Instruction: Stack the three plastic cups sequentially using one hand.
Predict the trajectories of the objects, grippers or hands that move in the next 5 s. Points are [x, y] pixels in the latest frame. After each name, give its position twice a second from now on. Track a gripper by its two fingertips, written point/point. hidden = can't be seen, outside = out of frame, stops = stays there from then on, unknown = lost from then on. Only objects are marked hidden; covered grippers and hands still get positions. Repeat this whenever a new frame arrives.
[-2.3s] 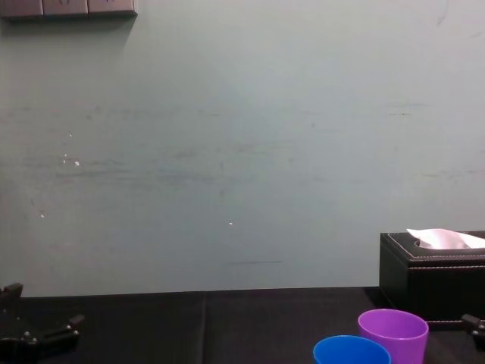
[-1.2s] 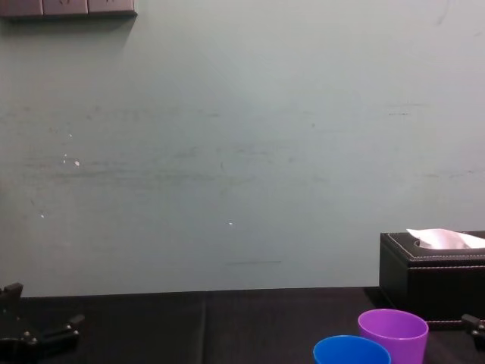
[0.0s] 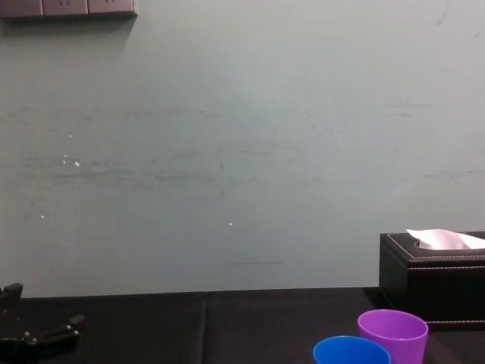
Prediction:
yellow plastic cup: hidden hidden hidden hidden hidden hidden hidden hidden hidden [462, 359] [445, 304]

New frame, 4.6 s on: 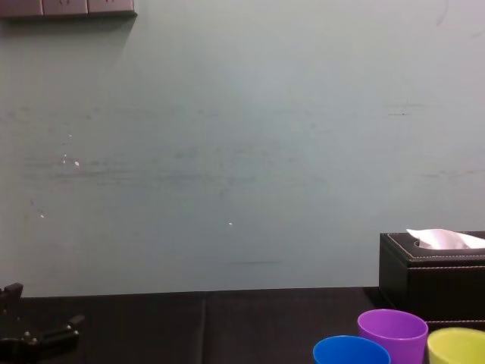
yellow plastic cup: [462, 359] [441, 290] [414, 278] [396, 279] [392, 296] [391, 314] [391, 324] [391, 330] [392, 339] stops
right gripper: outside [407, 275]/[449, 255] [381, 262]/[422, 244] [364, 263]/[405, 245] [361, 282]/[401, 264] [360, 302]/[399, 282] [359, 313]/[400, 291] [358, 314]/[402, 289] [369, 316]/[415, 287] [386, 318]/[431, 286] outside

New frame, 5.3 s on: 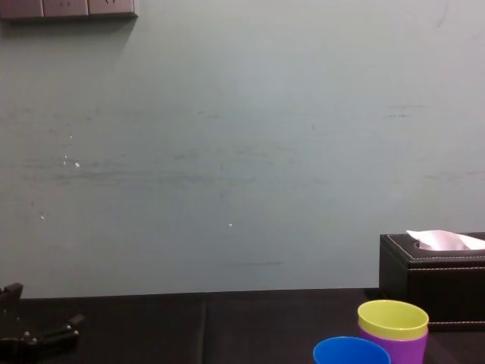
blue plastic cup: [352, 362] [352, 362] [352, 362] [353, 361] [353, 361] [353, 361] [353, 361] [353, 353] [353, 345] [352, 337] [369, 299]
right gripper: outside outside outside [326, 362]/[377, 362] [322, 362]/[373, 362] [317, 362]/[367, 358] [317, 362]/[364, 356] [317, 357]/[363, 343] [317, 350]/[363, 330] [317, 343]/[362, 317] [335, 297]/[379, 275]

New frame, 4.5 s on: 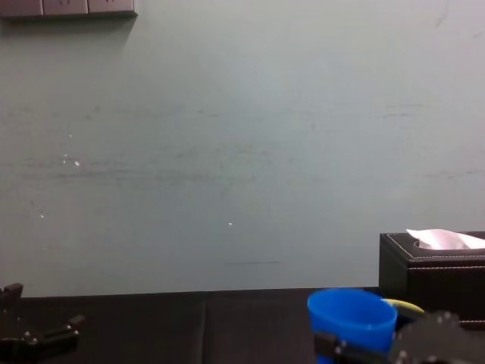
blue plastic cup: [352, 337] [369, 299] [385, 260] [388, 263] [387, 280] [387, 301] [389, 313] [391, 329] stops
right gripper: [317, 343]/[362, 317] [335, 297]/[379, 275] [353, 252]/[395, 234] [357, 253]/[399, 235] [358, 271]/[399, 253] [358, 293]/[399, 274] [358, 303]/[399, 282] [357, 299]/[402, 274] [371, 274]/[418, 251] [424, 291]/[460, 268] [453, 305]/[483, 281]

